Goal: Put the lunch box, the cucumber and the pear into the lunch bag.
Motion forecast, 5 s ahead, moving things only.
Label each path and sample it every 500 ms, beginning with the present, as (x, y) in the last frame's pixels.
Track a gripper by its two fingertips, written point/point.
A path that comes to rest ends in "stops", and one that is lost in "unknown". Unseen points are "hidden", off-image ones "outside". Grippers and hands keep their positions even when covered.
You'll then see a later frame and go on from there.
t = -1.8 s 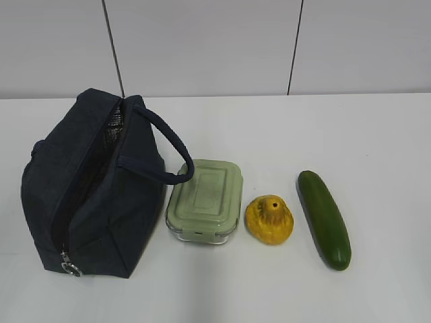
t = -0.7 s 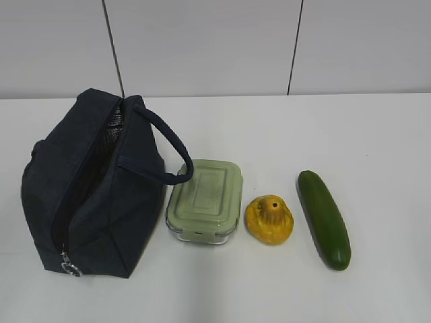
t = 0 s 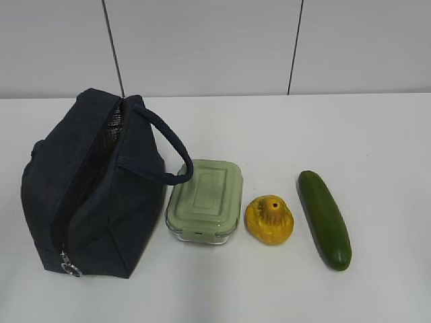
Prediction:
green cucumber: (325, 220) (325, 220) (325, 220) (325, 220) (325, 220) (326, 220) (307, 150) (199, 99) (133, 77) (104, 78) (87, 105)
robot's left gripper: outside outside outside (12, 111)/(30, 115) (13, 108)/(31, 112) (14, 108)/(32, 112) (12, 109)/(30, 113) (9, 114)/(27, 118) (5, 174)/(22, 181) (26, 187)/(27, 187) (28, 185)/(28, 185)
robot's right gripper: outside outside (394, 206)/(423, 201) (325, 201)/(358, 198) (313, 216)/(344, 214) (315, 234)/(341, 232) (302, 174)/(325, 173) (159, 92)/(185, 97) (124, 85)/(153, 92) (83, 93)/(114, 101) (63, 109)/(93, 117)

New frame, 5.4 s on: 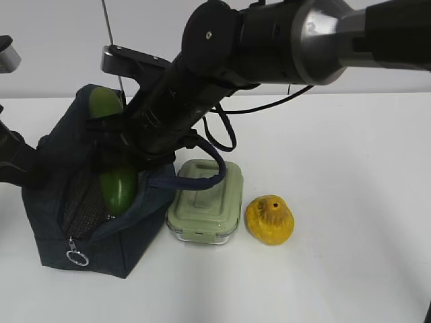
green cucumber: (112, 151) (124, 156) (135, 162) (128, 165) (116, 168) stops
yellow pear: (269, 219) (269, 219) (269, 219) (269, 219) (269, 219) (269, 219) (269, 219) (269, 219) (271, 217) (205, 109) (102, 153)
robot's left gripper: (27, 182)/(28, 182) (28, 180)/(28, 180) (23, 176)/(23, 176) stops
robot's right gripper: (101, 161)/(129, 161) (116, 172)/(146, 170) (119, 179)/(154, 175) (78, 139)/(126, 137) (170, 128)/(204, 109) (254, 179)/(285, 162) (256, 198)/(286, 179) (255, 218)/(284, 200) (266, 211)/(275, 205) (230, 96)/(239, 92) (91, 123)/(103, 119)

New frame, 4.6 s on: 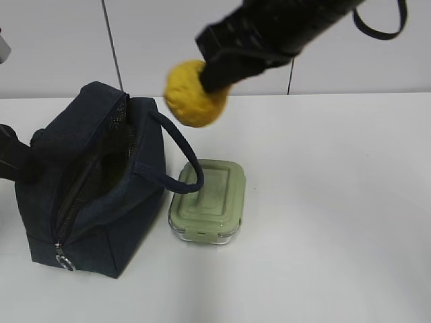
yellow pear: (195, 94) (90, 161) (102, 175) (89, 199) (88, 196) stops
green-lidded lunch box: (207, 201) (207, 201) (207, 201) (207, 201) (207, 201) (207, 201) (207, 201) (204, 201) (199, 201) (214, 186) (242, 154)
robot's right gripper: (207, 80)/(217, 77) (95, 136)/(106, 132) (115, 167)/(134, 156) (137, 127)/(168, 111) (241, 160)/(270, 158) (229, 159)/(254, 166) (230, 187)/(255, 194) (225, 201)/(248, 212) (216, 198)/(238, 212) (218, 201)/(231, 209) (262, 155)/(275, 161)

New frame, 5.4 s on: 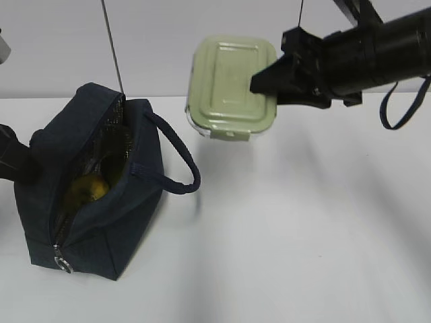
navy lunch bag: (90, 183) (91, 184) (96, 184) (103, 182) (96, 181) (92, 181) (92, 182) (97, 181) (135, 174) (165, 178) (192, 183)
yellow pear: (88, 195) (88, 195) (90, 195) (93, 196) hidden (81, 195) (81, 195) (85, 192) (129, 186) (155, 185) (175, 186)
green-lidded lunch box: (232, 87) (126, 65) (123, 124) (148, 166) (111, 172) (113, 172) (116, 174) (121, 176) (164, 173) (191, 174) (213, 176)
robot's left gripper: (20, 176)/(20, 176) (20, 176)/(20, 176) (20, 175)/(20, 175) (23, 173)/(23, 173) (22, 172)/(23, 172) (22, 174)/(23, 174) (22, 174)/(23, 174) (23, 174)/(23, 174) (46, 162)/(46, 162) (103, 167)/(104, 167) (76, 118)/(97, 125)
robot's right gripper: (255, 88)/(268, 96) (142, 58)/(160, 66) (147, 115)/(163, 118) (171, 153)/(187, 153) (115, 150)/(133, 150) (90, 116)/(124, 116) (153, 125)/(183, 118) (165, 149)/(169, 148) (210, 138)/(211, 138) (256, 159)/(257, 159) (231, 109)/(266, 99)

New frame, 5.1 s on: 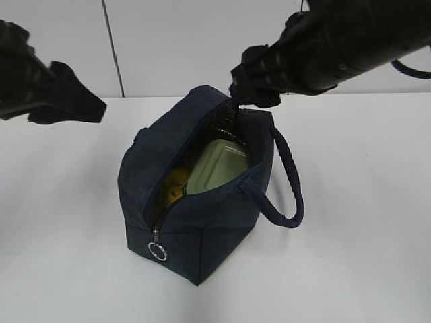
robot's left gripper: (63, 105)/(86, 112) (4, 148)/(29, 157) outside/(23, 159) (1, 161)/(24, 171) (1, 162)/(24, 173) (1, 163)/(24, 174) (1, 163)/(24, 174) (1, 164)/(24, 175) (16, 199)/(33, 215) (83, 216)/(92, 237) (111, 201)/(118, 221)
robot's right gripper: (235, 96)/(270, 86) (210, 228)/(241, 196) (173, 296)/(200, 259) (145, 288)/(171, 259) (145, 271)/(168, 250) (144, 265)/(160, 251) (158, 265)/(158, 265) (157, 236)/(157, 236) (140, 199)/(140, 199) (137, 197)/(137, 197) (140, 204)/(140, 204)

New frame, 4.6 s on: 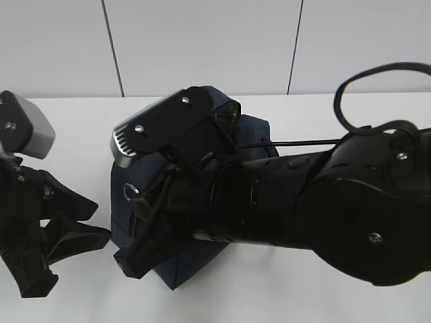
robot's left gripper: (93, 218)/(102, 239) (117, 199)/(124, 218) (133, 216)/(133, 217) (133, 224)/(133, 224) (133, 228)/(133, 228) (132, 226)/(132, 227) (131, 225)/(132, 226) (130, 227)/(131, 228) stops
robot's right gripper: (138, 199)/(138, 199) (140, 205)/(140, 205) (141, 206)/(141, 206) (136, 192)/(136, 192) (183, 144)/(183, 144) (171, 120)/(171, 120) (179, 102)/(179, 102) (207, 95)/(207, 95) (214, 83)/(214, 83) (219, 89)/(219, 89) (238, 78)/(238, 78)

